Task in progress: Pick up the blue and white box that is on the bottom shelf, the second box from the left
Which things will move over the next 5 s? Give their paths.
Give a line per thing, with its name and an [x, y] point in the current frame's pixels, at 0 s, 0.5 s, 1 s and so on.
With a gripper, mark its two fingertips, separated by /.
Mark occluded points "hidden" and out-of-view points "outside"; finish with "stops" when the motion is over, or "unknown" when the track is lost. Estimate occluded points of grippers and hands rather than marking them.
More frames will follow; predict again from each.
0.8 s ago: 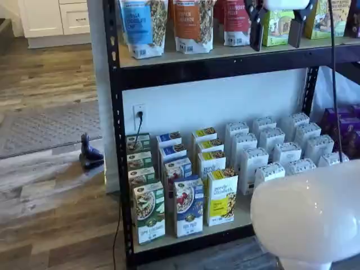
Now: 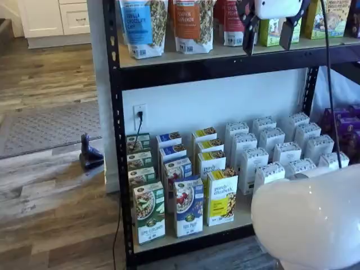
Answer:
robot gripper: [248, 55]/[284, 50] [241, 74]/[275, 67] [232, 105]/[265, 98] [225, 135]/[257, 129] [217, 162]/[248, 156] [212, 172]/[242, 166] [210, 177]/[238, 171] [207, 183]/[235, 177] [203, 191]/[230, 185] [199, 198]/[224, 193] [192, 201]/[217, 196]

